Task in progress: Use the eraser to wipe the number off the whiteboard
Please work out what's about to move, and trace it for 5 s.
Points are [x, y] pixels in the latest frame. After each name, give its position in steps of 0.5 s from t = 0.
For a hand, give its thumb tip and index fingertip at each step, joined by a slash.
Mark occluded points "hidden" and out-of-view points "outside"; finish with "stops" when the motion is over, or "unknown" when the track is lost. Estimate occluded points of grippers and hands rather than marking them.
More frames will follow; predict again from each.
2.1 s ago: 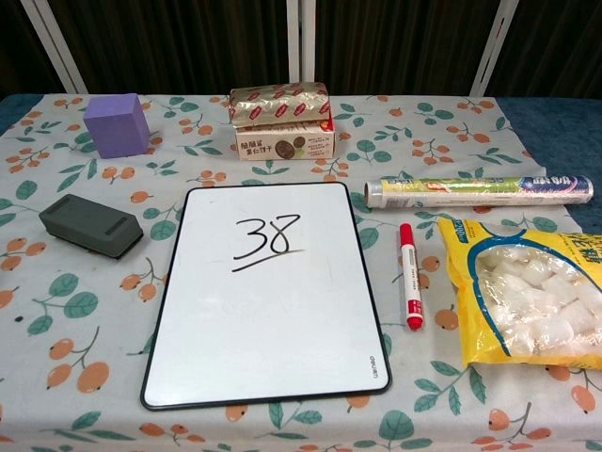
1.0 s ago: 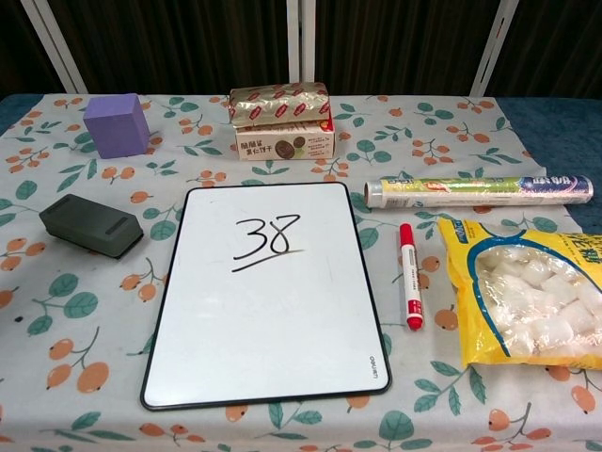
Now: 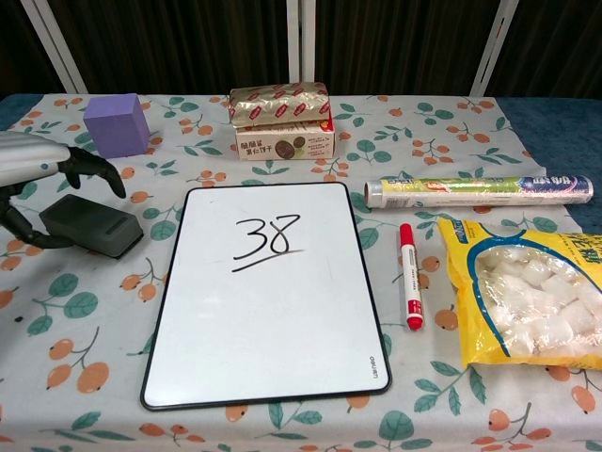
dark grey whiteboard eraser: [91, 226] [91, 228] [90, 228] [99, 217] [141, 201] [213, 214] [246, 259] [241, 259] [246, 248] [257, 230] [268, 213]
five-fingered robot hand: [72, 242]/[123, 196] [81, 241]/[119, 213] [83, 240]/[118, 214] [91, 231]/[125, 204] [131, 216]/[167, 186] [206, 231]/[239, 199] [238, 277]/[275, 246] [235, 277]/[269, 247] [241, 266]/[273, 235] [252, 247]/[282, 217] [263, 229]/[292, 200]

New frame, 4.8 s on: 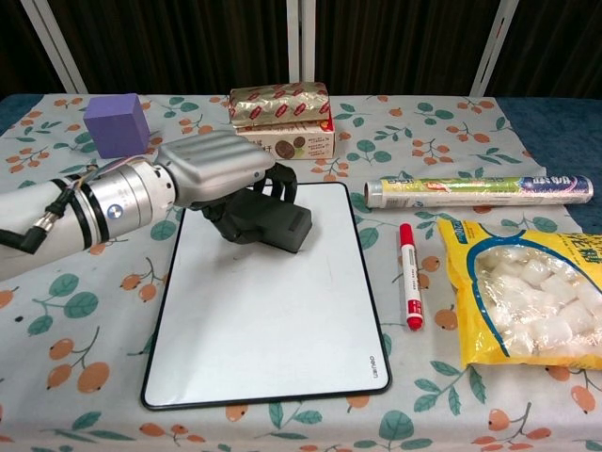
dark grey whiteboard eraser: [264, 218] [272, 204] [271, 200] [260, 221] [228, 257] [221, 275] [237, 254] [232, 211] [219, 191] [247, 238] [209, 265]
five-fingered robot hand: [260, 234]/[289, 205] [268, 220]/[296, 191] [268, 216]/[295, 187] [257, 238]/[286, 207] [221, 277]/[257, 242] [215, 296]/[252, 261] [232, 273]/[266, 239] [229, 228]/[256, 196] [219, 207]/[241, 176] [243, 257]/[273, 222] [202, 287]/[239, 249]

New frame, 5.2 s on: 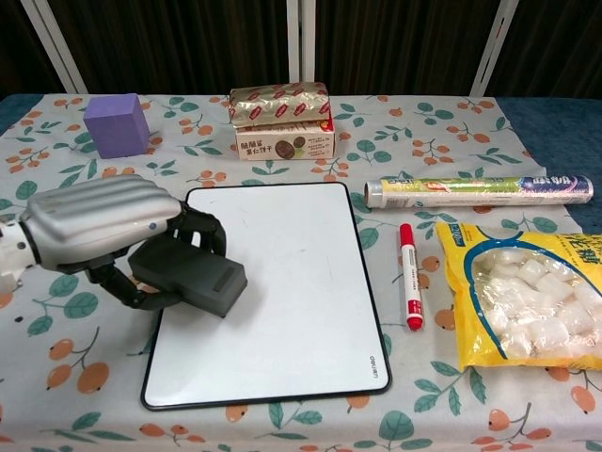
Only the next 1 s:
dark grey whiteboard eraser: [187, 274] [94, 179] [69, 216]
five-fingered robot hand: [179, 297]/[218, 258] [93, 197]/[120, 163] [71, 233]/[98, 199]

